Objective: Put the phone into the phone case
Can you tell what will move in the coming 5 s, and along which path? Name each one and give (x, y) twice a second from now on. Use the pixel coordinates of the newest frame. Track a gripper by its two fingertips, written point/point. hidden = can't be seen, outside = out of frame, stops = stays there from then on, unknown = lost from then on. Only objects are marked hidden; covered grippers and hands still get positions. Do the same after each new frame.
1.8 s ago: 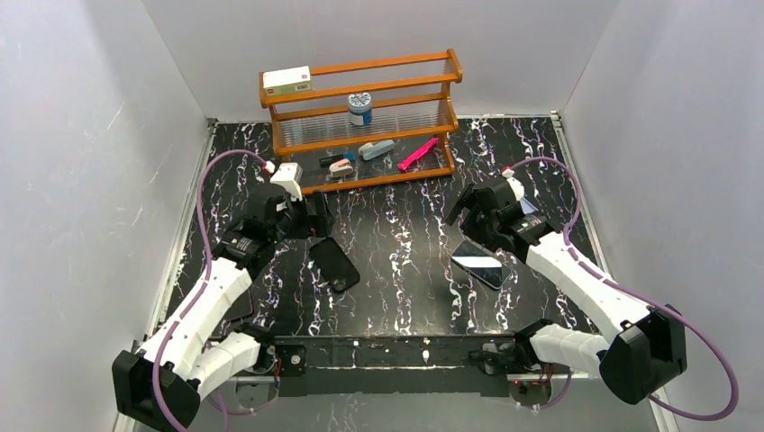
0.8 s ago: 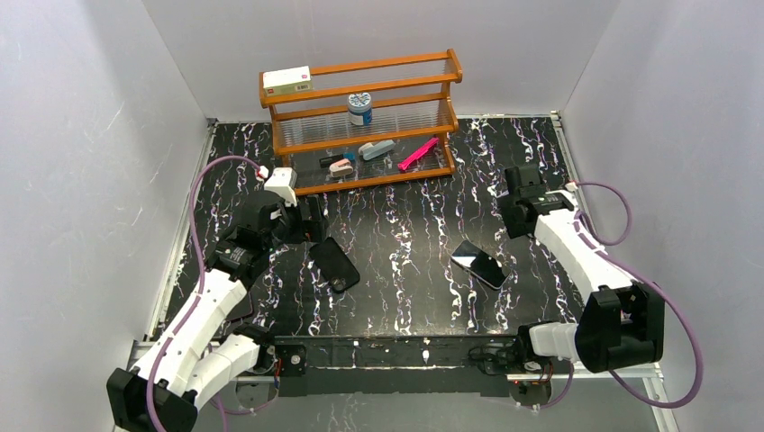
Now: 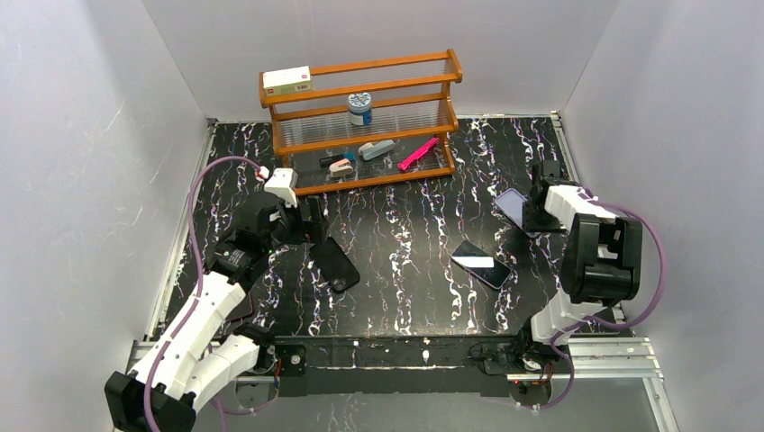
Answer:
lavender phone case: (519, 211) (519, 211) (519, 209) (519, 210) (519, 210) (507, 209) (443, 230) (396, 250) stops
robot's left gripper: (293, 219)/(328, 221) (293, 221)/(328, 223) (291, 220)/(327, 222) (290, 219)/(325, 222) (289, 219)/(325, 222) (287, 219)/(323, 221) (281, 220)/(318, 221) (274, 221)/(311, 221) stops
robot's right gripper: (527, 221)/(527, 230) (526, 221)/(526, 230) (525, 219)/(524, 229) (521, 222)/(520, 232) (522, 224)/(521, 231) (521, 224)/(521, 224) (445, 213)/(445, 213) (406, 240)/(407, 240) (406, 231)/(431, 237) (451, 223)/(478, 237) (451, 228)/(479, 240)

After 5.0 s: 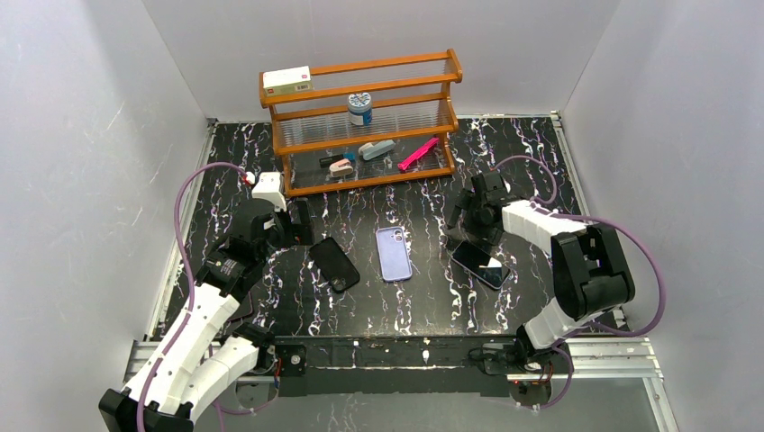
black phone with silver edge: (481, 264) (475, 273) (473, 277) (474, 277) (474, 277) (474, 277) (474, 276) (469, 269) (463, 265) (457, 261) (440, 259)
robot's left gripper: (275, 221)/(312, 221) (275, 221)/(312, 221) (275, 221)/(313, 221) (276, 221)/(313, 221) (277, 221)/(314, 221) (277, 221)/(315, 221) (278, 222)/(315, 222) (278, 222)/(315, 222) (290, 225)/(323, 224) (330, 237)/(351, 233) (344, 243)/(363, 239)
robot's right gripper: (451, 228)/(478, 240) (429, 249)/(455, 259) (451, 257)/(474, 280) (473, 268)/(489, 295) (482, 258)/(493, 288) (480, 258)/(489, 288) (478, 262)/(487, 291) (468, 254)/(481, 279) (459, 254)/(476, 274) (449, 252)/(471, 265) (434, 249)/(458, 258)

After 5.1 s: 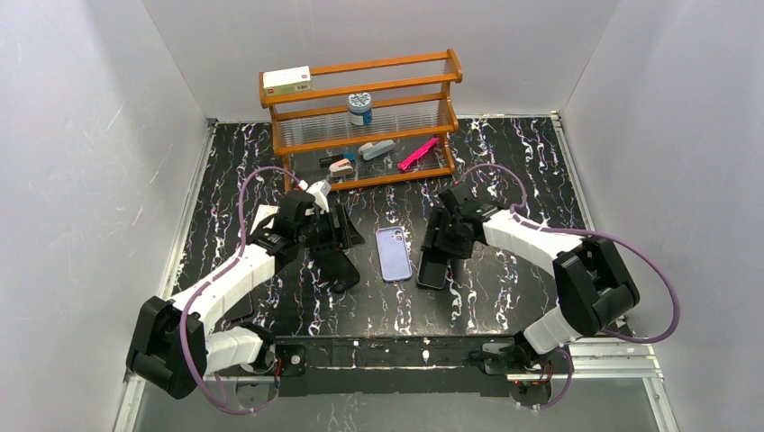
black phone with silver edge: (434, 259) (411, 248) (394, 246) (394, 250) (395, 252) (397, 255) (398, 256) (398, 257) (399, 257) stops
robot's left gripper: (344, 244)/(363, 240) (337, 243)/(357, 240) (335, 244)/(356, 241) (335, 245)/(355, 242) (335, 245)/(356, 242) (339, 244)/(358, 240) (354, 247)/(371, 244) (374, 253)/(385, 250) (382, 254)/(391, 251) (387, 256)/(393, 254) (388, 258)/(395, 256)
robot's right gripper: (424, 249)/(448, 256) (400, 239)/(424, 244) (382, 238)/(404, 239) (380, 245)/(403, 245) (383, 244)/(406, 244) (382, 249)/(408, 249) (405, 241)/(422, 244) (409, 246)/(417, 248) (408, 249)/(415, 251) stops

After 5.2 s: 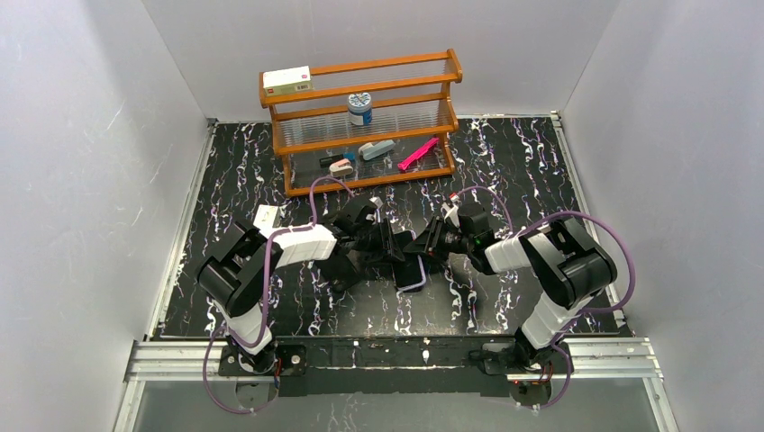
lavender phone case: (406, 261) (407, 261) (409, 246) (410, 230) (407, 228) (403, 234) (402, 235) (400, 235) (399, 231) (399, 217) (398, 205)
black phone with silver edge: (406, 260) (407, 261) (409, 246) (410, 230) (407, 228) (403, 234) (402, 235) (400, 235) (399, 231) (399, 217) (398, 205)
robot's left gripper: (394, 262)/(404, 259) (396, 265)/(402, 262) (388, 244)/(406, 237) (376, 215)/(388, 205) (384, 207)/(386, 201) (386, 206)/(386, 205) (383, 210)/(385, 208) (384, 208)/(384, 207) (381, 210)/(384, 208) (380, 222)/(386, 214) (389, 227)/(390, 227)
robot's right gripper: (404, 249)/(407, 252) (405, 251)/(407, 254) (409, 236)/(410, 238) (411, 213)/(410, 214) (407, 216)/(406, 217) (402, 219)/(401, 220) (398, 222)/(397, 222) (397, 220)/(396, 221) (396, 221)/(396, 222) (401, 196)/(400, 197) (399, 191)/(399, 192)

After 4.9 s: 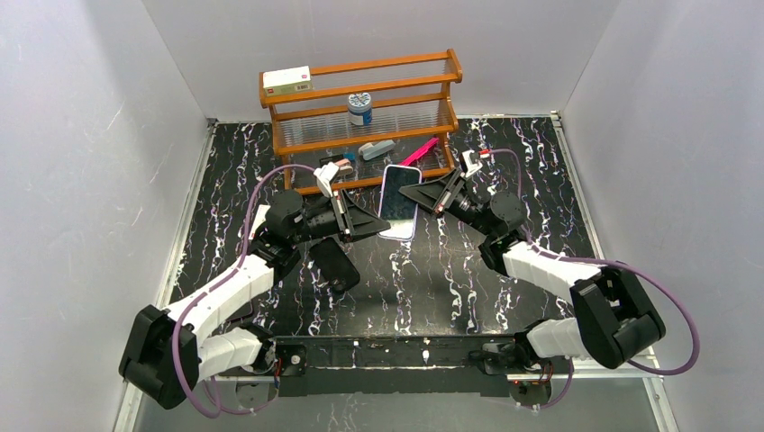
lavender phone case: (399, 203) (398, 210) (400, 213) (403, 222) (403, 239) (399, 243) (402, 247) (413, 250) (422, 252) stops
black phone with silver edge: (399, 203) (398, 210) (400, 213) (403, 222) (403, 239) (399, 243) (402, 247) (413, 250) (422, 252) stops
robot's left gripper: (389, 226)/(390, 224) (386, 230)/(387, 230) (387, 236)/(388, 236) (380, 227)/(388, 229) (388, 208)/(394, 208) (385, 211)/(386, 212) (351, 216)/(378, 220) (322, 238)/(355, 237) (308, 262)/(337, 255) (315, 266)/(330, 263) (335, 259)/(344, 256)
robot's right gripper: (400, 188)/(399, 189) (398, 196)/(398, 199) (407, 196)/(406, 198) (407, 203)/(407, 203) (405, 222)/(405, 222) (401, 226)/(401, 226) (404, 233)/(405, 233) (420, 240)/(421, 241) (422, 235)/(433, 240) (423, 222)/(444, 230) (426, 226)/(447, 234)

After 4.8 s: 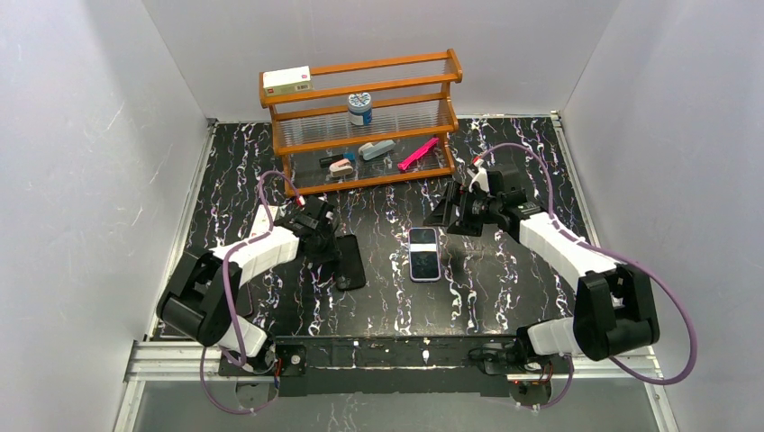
dark phone with purple edge: (236, 295) (236, 295) (236, 295) (236, 295) (236, 293) (235, 291) (237, 291) (249, 292) (259, 293) stops
robot's left gripper: (331, 260)/(337, 258) (318, 260)/(347, 253) (273, 253)/(304, 236) (226, 271)/(250, 243) (216, 297)/(237, 270) (211, 293)/(230, 265) (220, 287)/(240, 258) (229, 286)/(249, 259) (245, 288)/(264, 260) (232, 299)/(247, 276) (226, 299)/(228, 293)
robot's right gripper: (425, 222)/(446, 230) (426, 227)/(446, 235) (425, 228)/(444, 235) (424, 227)/(442, 236) (423, 228)/(441, 238) (423, 226)/(441, 236) (423, 226)/(440, 236) (418, 226)/(435, 236) (354, 248)/(371, 253) (317, 267)/(329, 271) (290, 286)/(299, 289)

